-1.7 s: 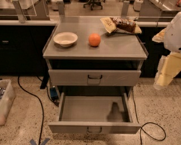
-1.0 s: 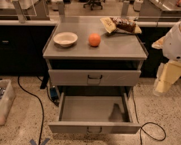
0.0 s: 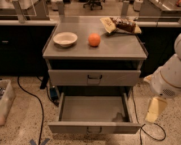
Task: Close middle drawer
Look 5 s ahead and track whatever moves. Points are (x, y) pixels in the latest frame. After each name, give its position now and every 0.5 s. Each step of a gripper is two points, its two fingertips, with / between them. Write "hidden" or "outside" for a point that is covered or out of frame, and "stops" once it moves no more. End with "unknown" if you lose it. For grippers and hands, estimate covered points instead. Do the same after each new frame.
robot gripper: (148, 123)/(144, 79) (143, 120)/(142, 92) (141, 115)/(140, 101) (136, 114)/(135, 110) (124, 124)/(123, 121) (115, 133)/(114, 130) (109, 139)/(108, 137) (107, 142)/(106, 139) (107, 141)/(106, 138) (109, 142)/(108, 140) (109, 143)/(108, 140)

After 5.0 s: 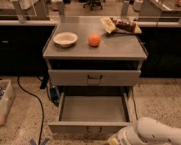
grey drawer with black handle: (94, 111) (94, 111) (94, 111) (94, 110) (94, 109) (94, 106) (94, 103) (94, 101) (94, 101) (94, 98) (94, 94)
robot gripper: (109, 143)/(108, 140) (106, 140)/(104, 137) (104, 138)/(103, 136) (104, 136)/(103, 134) (104, 132)/(103, 130) (105, 126)/(104, 124) (106, 120)/(105, 118) (107, 116)/(106, 114) (106, 115)/(105, 114) (105, 114)/(104, 112) (106, 111)/(104, 109)

